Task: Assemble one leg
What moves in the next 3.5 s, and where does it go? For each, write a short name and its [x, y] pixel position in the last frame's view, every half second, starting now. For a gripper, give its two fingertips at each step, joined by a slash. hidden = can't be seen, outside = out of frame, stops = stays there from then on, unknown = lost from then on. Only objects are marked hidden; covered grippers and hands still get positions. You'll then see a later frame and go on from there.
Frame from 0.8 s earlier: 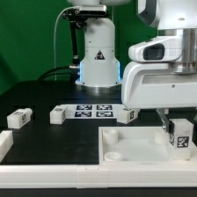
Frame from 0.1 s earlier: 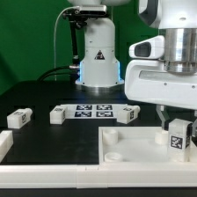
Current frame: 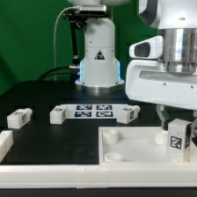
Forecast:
white table leg with tags: [179, 141] [179, 141] [179, 141] [179, 141] [179, 141] [177, 141] [174, 141] [172, 140]
white square tabletop: [149, 147] [149, 147] [149, 147] [149, 147] [149, 147] [146, 146] [145, 145] [144, 144]
gripper: [172, 131]/[188, 134] [174, 129]/[183, 135] [171, 127]/[191, 136] [161, 130]/outside [161, 133]/outside [170, 134]/[187, 134] [173, 133]/[191, 134] [161, 132]/[178, 135]

